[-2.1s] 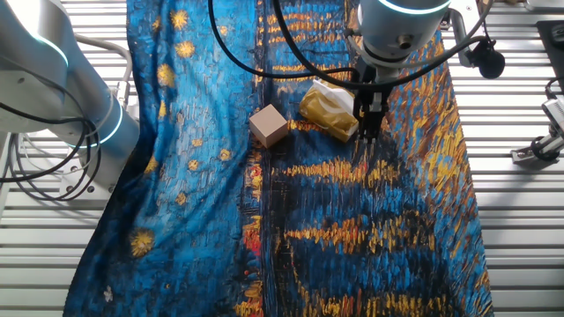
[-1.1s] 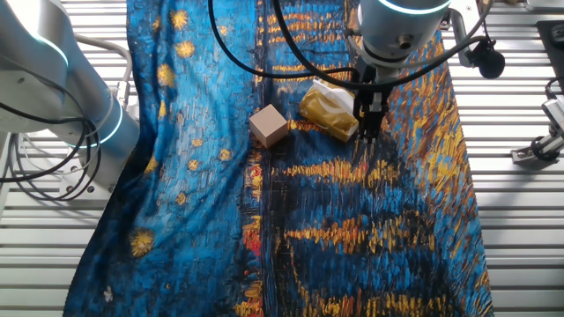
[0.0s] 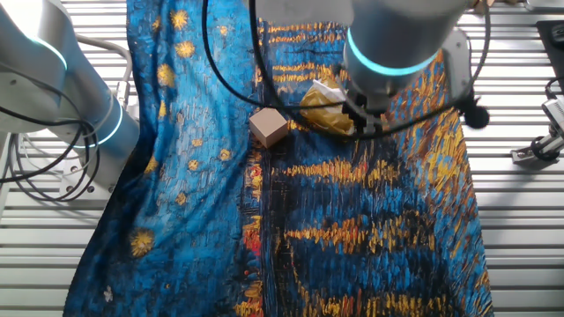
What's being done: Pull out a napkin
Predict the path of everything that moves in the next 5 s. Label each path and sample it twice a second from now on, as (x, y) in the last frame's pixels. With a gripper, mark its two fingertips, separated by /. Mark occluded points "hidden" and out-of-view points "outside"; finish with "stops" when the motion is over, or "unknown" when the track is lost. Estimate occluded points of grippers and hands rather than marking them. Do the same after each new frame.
gripper: (356, 108)/(358, 123) (358, 108)/(358, 108) (357, 107)/(357, 107) (357, 111)/(357, 111) stops

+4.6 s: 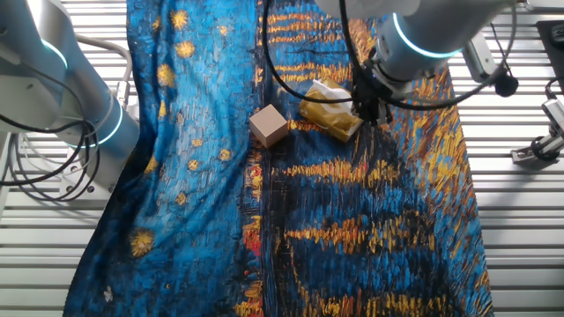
gripper: (355, 113)/(355, 113) (355, 113)/(355, 113) (355, 112)/(355, 112) (354, 101)/(354, 101) (349, 85)/(349, 85) (346, 85)/(346, 86) (347, 73)/(347, 98) (350, 72)/(342, 112) (348, 80)/(339, 117) (345, 85)/(337, 116) (343, 95)/(339, 112)

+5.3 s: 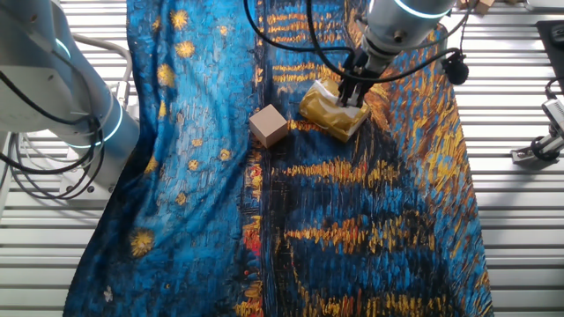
white paper napkin: (337, 97) (337, 91) (337, 86) (336, 69) (325, 63) (331, 47) (317, 23) (320, 17) (323, 20) (324, 21) (323, 47)
gripper: (340, 102)/(339, 107) (341, 100)/(341, 100) (345, 76)/(345, 76) (347, 56)/(347, 56) (347, 44)/(347, 44) (346, 16)/(346, 16) (334, 3)/(334, 3) (336, 2)/(336, 2) (339, 3)/(339, 3) (338, 1)/(338, 4) outside/(336, 11)

